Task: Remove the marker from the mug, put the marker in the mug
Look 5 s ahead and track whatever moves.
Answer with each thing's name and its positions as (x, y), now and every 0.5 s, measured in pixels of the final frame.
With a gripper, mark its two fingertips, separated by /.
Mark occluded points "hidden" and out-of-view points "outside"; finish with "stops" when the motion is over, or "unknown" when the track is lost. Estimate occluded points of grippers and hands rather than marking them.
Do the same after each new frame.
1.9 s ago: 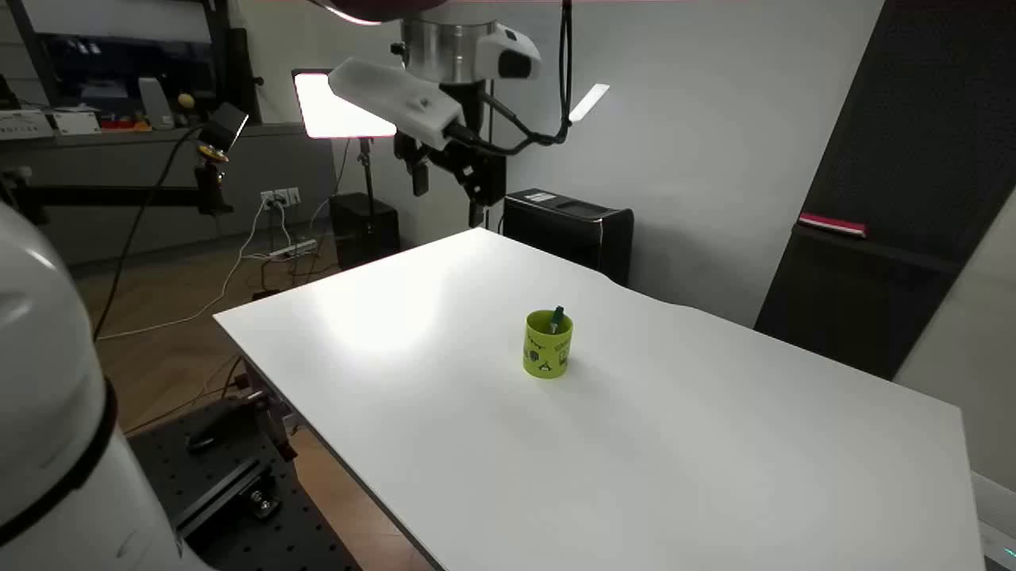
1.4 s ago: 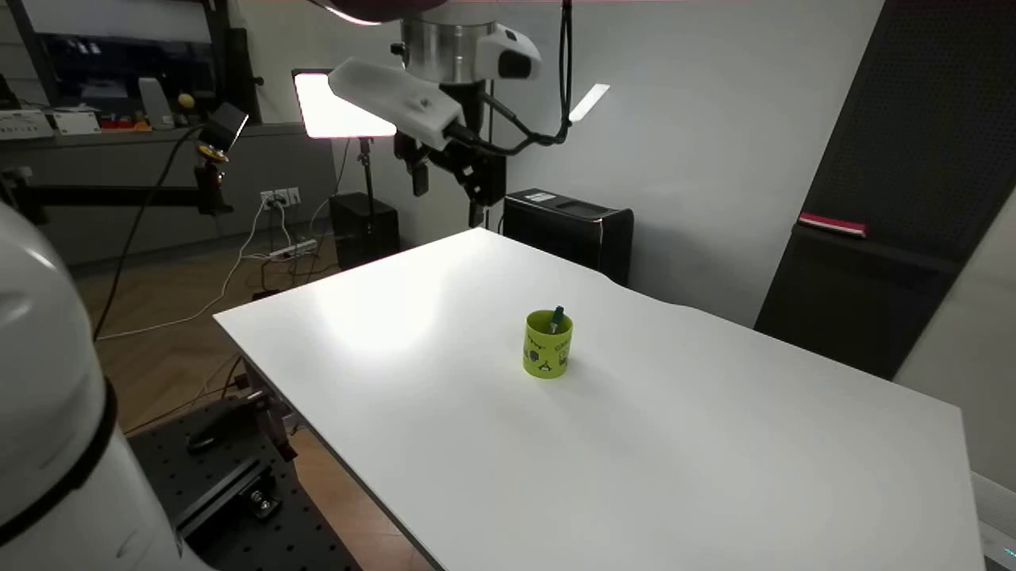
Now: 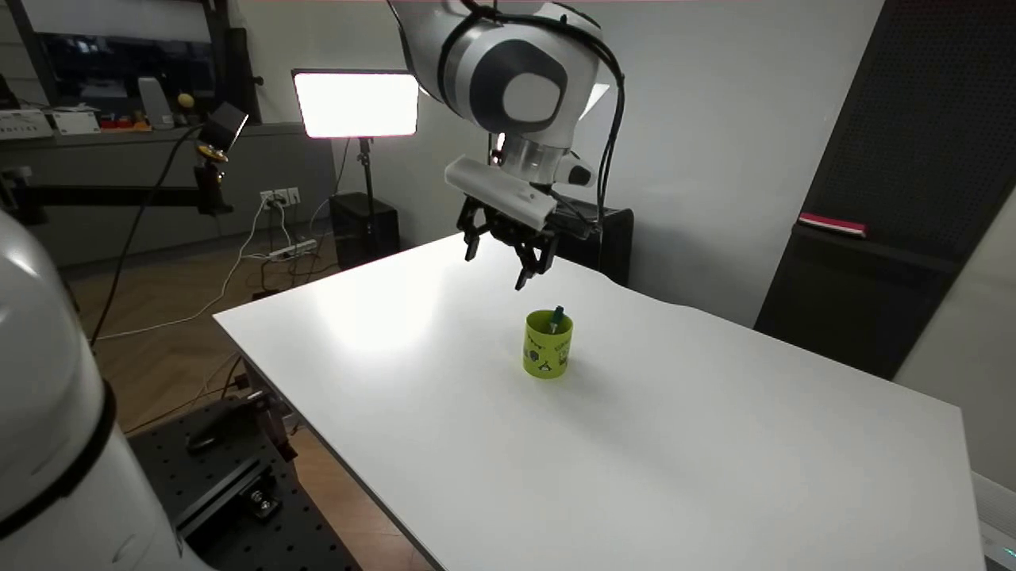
marker with dark green cap: (551, 336) (551, 336) (551, 336) (551, 336) (551, 336) (551, 336) (551, 336) (550, 336) (555, 318) (568, 275) (562, 233)
gripper: (519, 286)/(473, 260) (543, 288)/(501, 267) (567, 300)/(526, 282) (583, 308)/(542, 288) (582, 313)/(541, 292) (584, 317)/(543, 297) (576, 321)/(548, 308) (563, 318)/(556, 314) (561, 310)/(553, 306) (581, 256)/(574, 254) (575, 212)/(567, 210)

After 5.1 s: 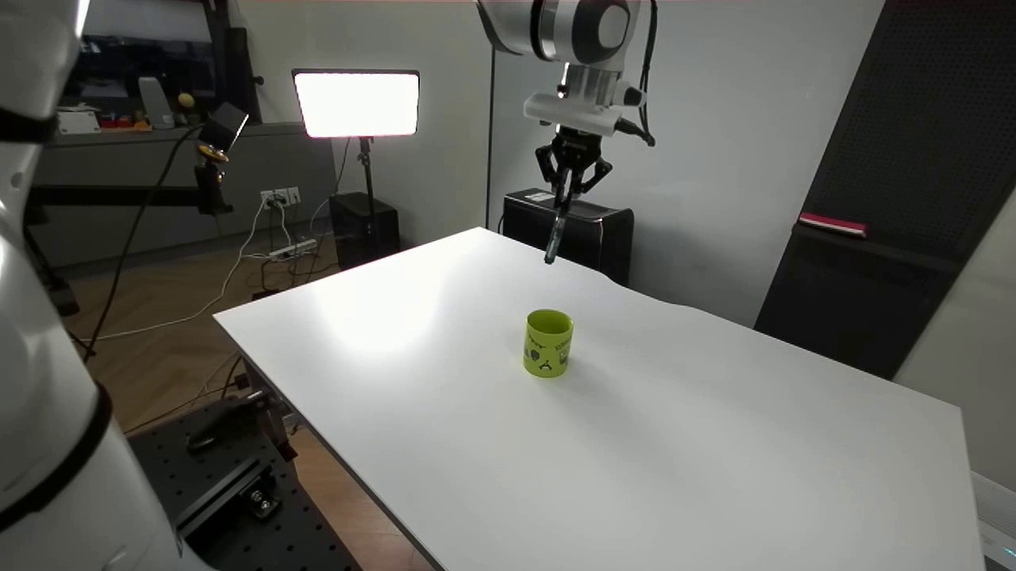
marker with dark green cap: (557, 230) (502, 243) (476, 279) (467, 311) (476, 330) (487, 339) (490, 341) (485, 338) (482, 337) (486, 338) (489, 341)
gripper: (568, 211)/(560, 208) (513, 225)/(506, 222) (489, 262)/(482, 258) (479, 297)/(472, 293) (485, 305)/(466, 294) (505, 283)/(469, 264) (517, 283)/(482, 267) (513, 307)/(480, 290) (507, 316)/(474, 298) (498, 319)/(466, 301) (497, 335)/(466, 316)

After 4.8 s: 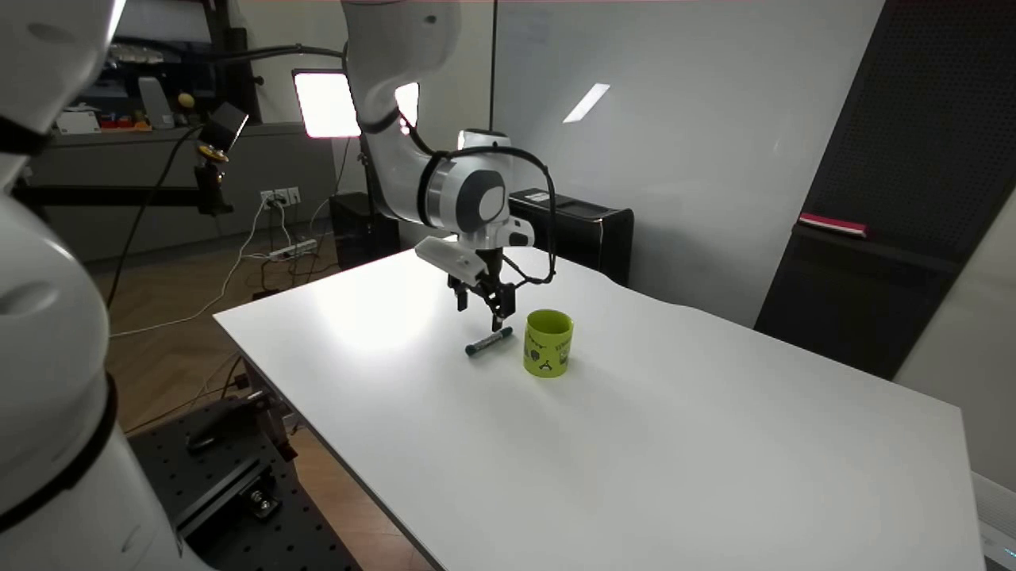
marker with dark green cap: (489, 341) (490, 341) (490, 341) (501, 335) (513, 325) (519, 306) (525, 286) (530, 293) (524, 310) stops
gripper: (496, 327)/(465, 309) (498, 346)/(467, 327) (496, 357)/(473, 342) (495, 353)/(488, 348) (518, 326)/(511, 322) (529, 273)/(523, 269) (516, 267)/(512, 261) (519, 298)/(516, 291) (512, 317)/(510, 309) (514, 316)/(513, 309) (523, 313)/(521, 306)

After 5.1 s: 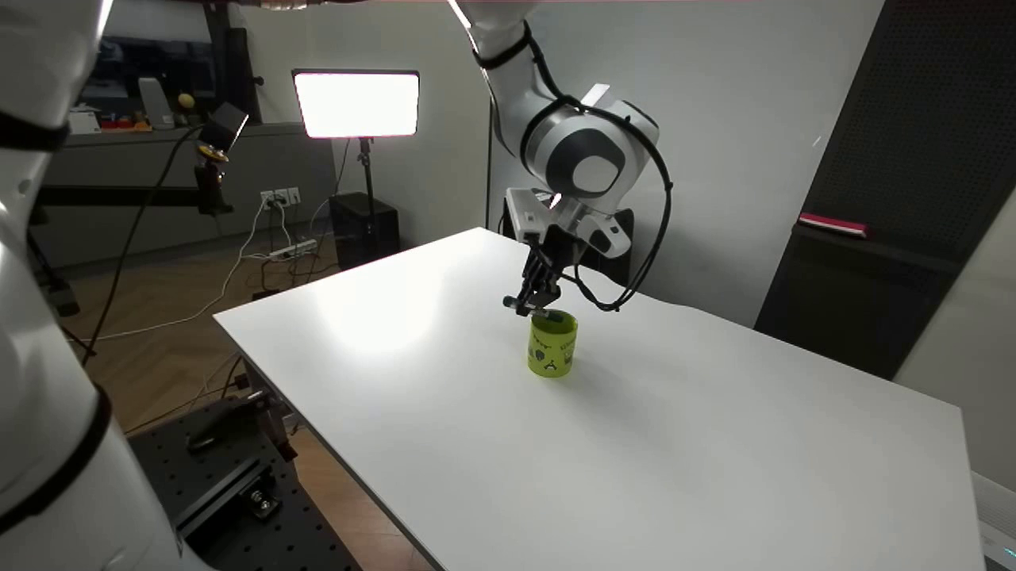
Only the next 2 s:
marker with dark green cap: (533, 309) (538, 319) (549, 338) stops
gripper: (522, 314)/(521, 307) (525, 319)/(524, 311) (533, 317)/(529, 295) (539, 266)/(520, 240) (510, 239)/(483, 216)

